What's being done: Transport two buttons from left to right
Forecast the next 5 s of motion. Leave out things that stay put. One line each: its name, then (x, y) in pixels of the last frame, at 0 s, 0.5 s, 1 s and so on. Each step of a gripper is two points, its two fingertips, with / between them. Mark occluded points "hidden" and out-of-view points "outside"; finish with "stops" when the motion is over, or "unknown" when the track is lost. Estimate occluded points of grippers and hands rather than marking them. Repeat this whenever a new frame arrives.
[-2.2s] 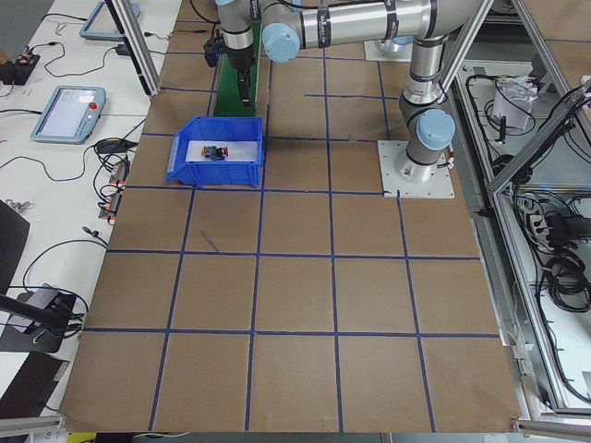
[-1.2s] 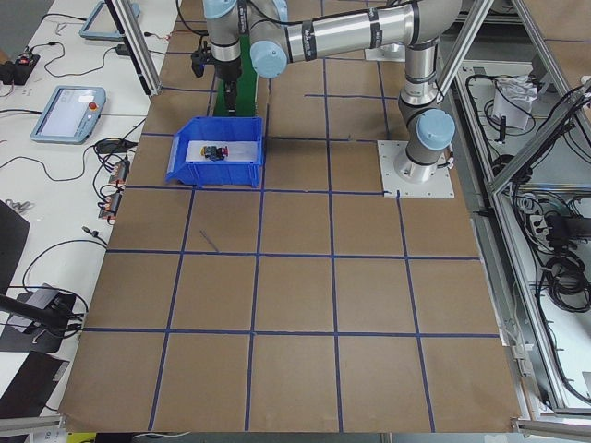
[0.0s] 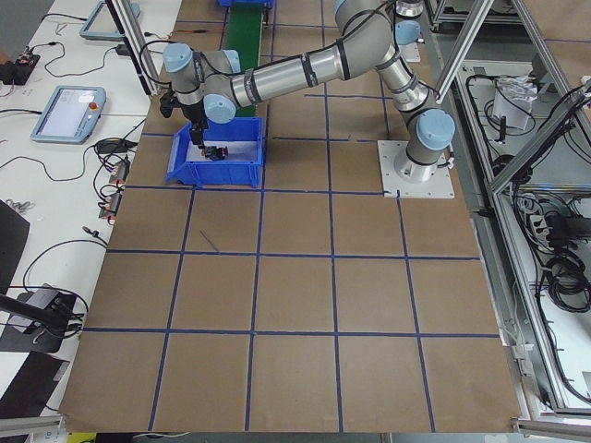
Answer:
red-capped push button: (220, 151) (220, 151) (220, 151) (220, 151) (219, 144) (218, 136) (221, 119) (224, 103) (226, 92) stops
robot's left gripper: (203, 148)/(206, 130) (208, 157)/(211, 138) (212, 159)/(214, 140) (214, 161)/(217, 143) (213, 156)/(214, 148) (212, 140)/(214, 132) (225, 96)/(226, 88) (224, 91)/(224, 83) (222, 98)/(223, 92) (223, 99)/(224, 84) (217, 98)/(219, 82)

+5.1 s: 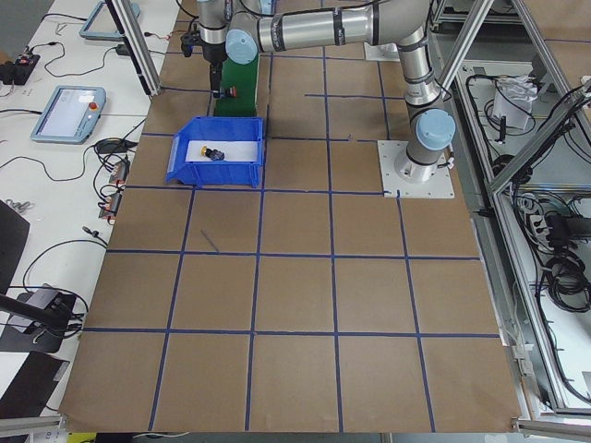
red-capped push button: (227, 92) hidden hidden hidden hidden hidden hidden hidden (228, 73) stops
robot's left gripper: (217, 98)/(219, 82) (212, 112)/(215, 94) (208, 130)/(209, 111) (204, 143)/(207, 124) (201, 146)/(205, 127) (199, 155)/(204, 136) (204, 159)/(208, 140) (207, 161)/(211, 143) (210, 163)/(214, 146) (212, 165)/(216, 150) (205, 157)/(207, 148)

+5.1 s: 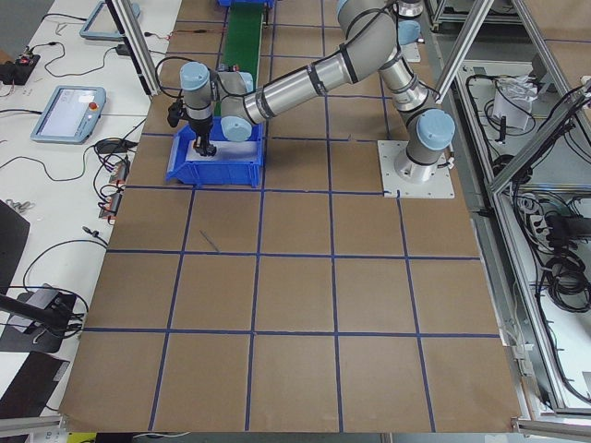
yellow-capped push button: (206, 149) (207, 120) (209, 94) (215, 89) (218, 91) (221, 97) (224, 102) (225, 102) (226, 99) (226, 96) (226, 94)
robot's left gripper: (204, 155)/(206, 146) (203, 137)/(206, 128) (209, 103)/(210, 94) (215, 93)/(216, 85) (221, 100)/(222, 93) (223, 104)/(224, 96) (222, 104)/(224, 91) (219, 108)/(222, 93) (235, 95)/(236, 78) (250, 91)/(249, 72) (249, 95)/(250, 75)
robot's right gripper: (280, 1)/outside (278, 1)/outside outside outside outside (259, 15)/(259, 2) (240, 39)/(240, 27) (228, 51)/(228, 38) (223, 56)/(223, 44) (224, 56)/(223, 48) (224, 51)/(223, 46)

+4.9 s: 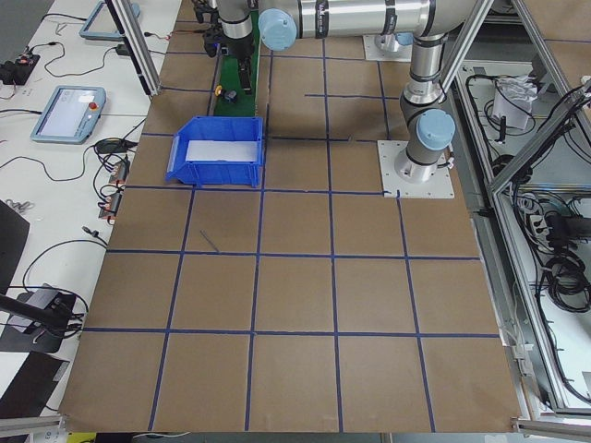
yellow-capped push button: (226, 94) (227, 92) (227, 89) (227, 87) (228, 84) (228, 82) (229, 80) (229, 77) (229, 75) stops
robot's right gripper: (225, 53)/(223, 47) (225, 27)/(224, 22) outside outside outside outside outside outside outside outside outside

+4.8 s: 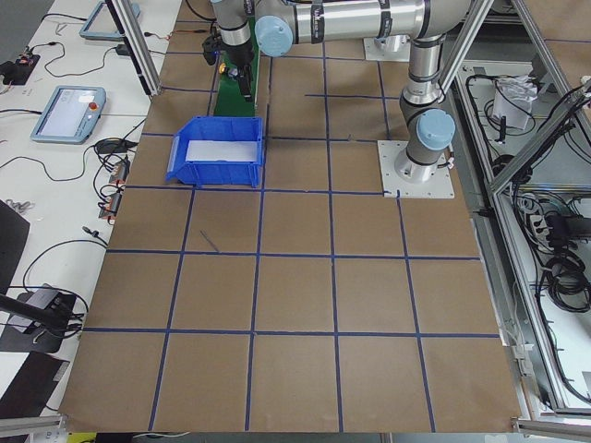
yellow-capped push button: (230, 71) (230, 69) (230, 67) (231, 65) (231, 63) (231, 61) (232, 59) (233, 57) (233, 55) stops
robot's left gripper: (250, 102)/(250, 83) (250, 102)/(250, 83) (250, 102)/(250, 83) (250, 102)/(250, 84) (249, 102)/(249, 83) (248, 96)/(248, 77) (251, 92)/(252, 74) stops
robot's right gripper: outside outside outside outside (236, 7)/outside (233, 22)/(236, 10) (231, 40)/(236, 28) (228, 48)/(233, 37) (228, 51)/(233, 39) (229, 54)/(234, 42) (231, 56)/(236, 46)

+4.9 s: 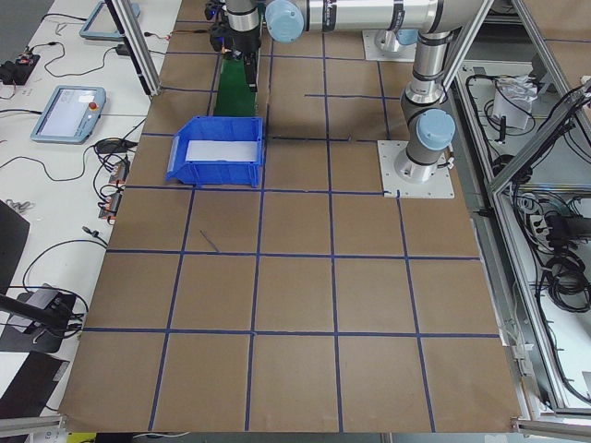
robot's right gripper: (231, 56)/(236, 45) (234, 58)/(236, 50) (234, 51)/(235, 45) (235, 23)/(235, 18) outside outside outside outside outside outside outside

